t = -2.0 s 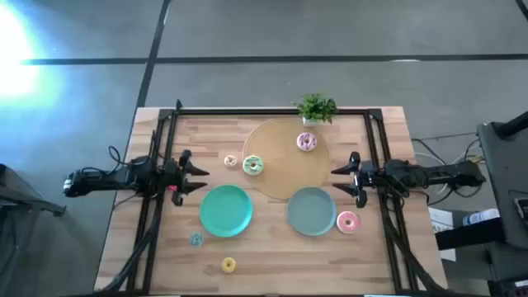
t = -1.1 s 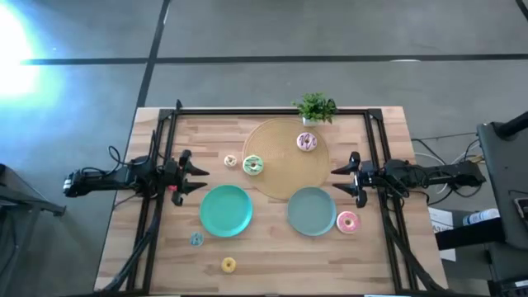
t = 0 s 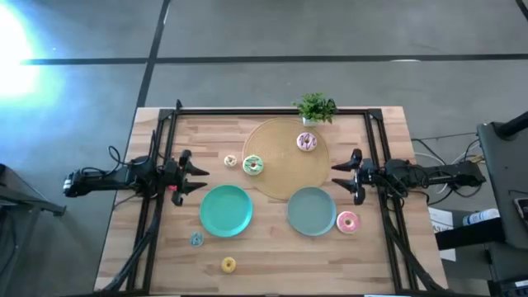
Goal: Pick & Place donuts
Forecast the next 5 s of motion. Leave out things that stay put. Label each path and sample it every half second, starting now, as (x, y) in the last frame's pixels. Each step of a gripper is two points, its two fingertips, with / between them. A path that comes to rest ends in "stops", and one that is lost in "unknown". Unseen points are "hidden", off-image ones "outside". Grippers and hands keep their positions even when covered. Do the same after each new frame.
large pink donut: (348, 222) (348, 222) (348, 222) (348, 222) (348, 222) (348, 222) (348, 222) (348, 222) (347, 222) (343, 221) (337, 221)
robot's right gripper: (331, 180)/(331, 169) (332, 179)/(331, 170) (335, 171)/(333, 164) (336, 170)/(334, 164) (335, 167)/(333, 166) (334, 165)/(332, 165) (340, 190)/(346, 188) (351, 214)/(357, 207) (350, 222)/(355, 213) (349, 219)/(350, 216) (333, 217)/(333, 217)

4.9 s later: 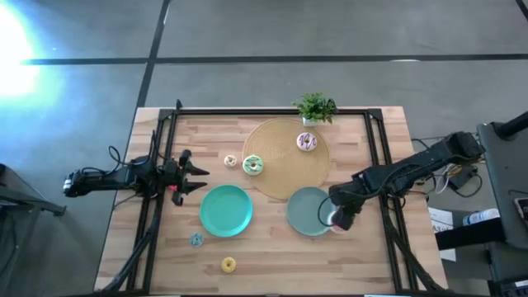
large pink donut: (339, 221) (330, 218) (323, 216) stops
robot's right gripper: (342, 220)/(342, 219) (324, 219)/(325, 218) (326, 215)/(331, 207) (317, 172)/(327, 169) (311, 139)/(320, 140) (308, 142)/(316, 142) (306, 144)/(313, 143) (307, 141)/(315, 139) (308, 141)/(316, 140) (307, 143)/(314, 141) (307, 143)/(307, 143)

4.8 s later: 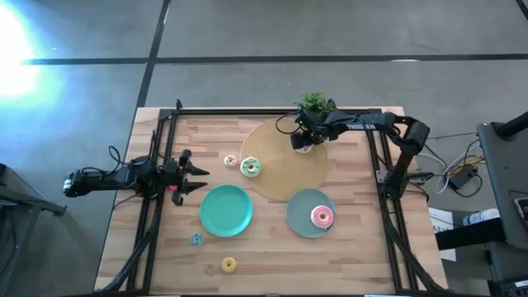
large purple striped donut: (303, 144) (297, 143) (303, 179) (303, 203) stops
robot's left gripper: (210, 176)/(208, 184) (210, 176)/(208, 184) (210, 176)/(208, 184) (210, 176)/(208, 184) (210, 176)/(208, 184) (209, 170)/(209, 177) (207, 161)/(205, 163) (214, 153)/(214, 152) (236, 165)/(241, 166) (242, 156)/(246, 160) (246, 160)/(249, 165)
robot's right gripper: (306, 143)/(308, 143) (303, 140)/(303, 140) (312, 176)/(312, 176) (308, 200)/(308, 200) (305, 202)/(313, 197) (297, 175)/(306, 171) (296, 179)/(306, 175) (297, 172)/(306, 167) (299, 170)/(308, 165) (307, 167)/(317, 162) (307, 168)/(317, 163)

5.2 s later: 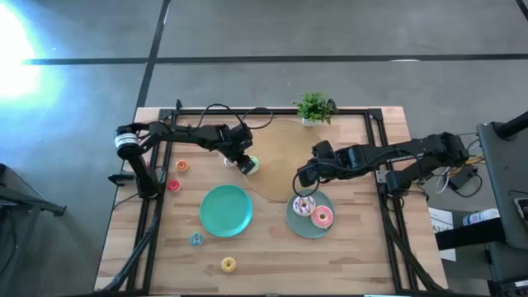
large green striped donut: (249, 165) (251, 167) (263, 169) (284, 180) (301, 204) (311, 219) (308, 217) stops
robot's left gripper: (244, 159)/(248, 164) (246, 159)/(249, 163) (257, 163)/(257, 163) (283, 179)/(283, 179) (297, 201)/(297, 201) (311, 215)/(311, 215) (306, 210)/(306, 211) (299, 205)/(302, 211) (257, 162)/(262, 167) (222, 146)/(227, 149) (226, 154)/(230, 157)
robot's right gripper: (307, 168)/(317, 163) (307, 168)/(317, 163) (309, 166)/(318, 161) (318, 155)/(328, 151) (325, 157)/(335, 152) (337, 155)/(346, 149) (340, 156)/(348, 151) (339, 156)/(347, 151) (331, 156)/(339, 150) (321, 161)/(330, 156) (313, 164)/(323, 160)

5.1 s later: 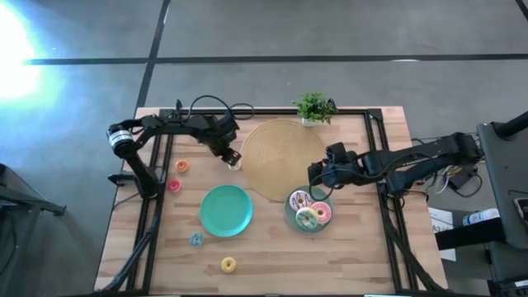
robot's left gripper: (226, 155)/(230, 158) (230, 157)/(234, 160) (232, 160)/(236, 162) (236, 163)/(236, 163) (227, 191)/(227, 191) (222, 195)/(226, 198) (216, 195)/(220, 201) (219, 194)/(223, 199) (215, 192)/(219, 197) (216, 196)/(222, 204) (215, 188)/(222, 196)

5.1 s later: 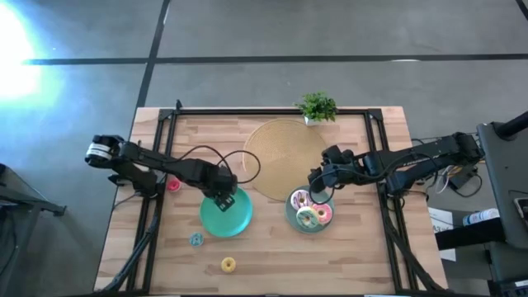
robot's left gripper: (217, 191)/(224, 199) (217, 199)/(224, 206) (208, 207)/(214, 215) (190, 228)/(196, 237) (192, 231)/(199, 241) (194, 235)/(197, 240) (200, 230)/(200, 230) (217, 195)/(217, 195) (214, 196)/(218, 201) stops
robot's right gripper: (312, 170)/(320, 165) (277, 190)/(280, 185) (264, 212)/(265, 209) (262, 195)/(263, 192) (262, 195)/(264, 191) (263, 194)/(264, 191) (282, 175)/(283, 172) (284, 173)/(285, 170) (284, 174)/(286, 171) (284, 175)/(286, 172) (279, 183)/(282, 180)

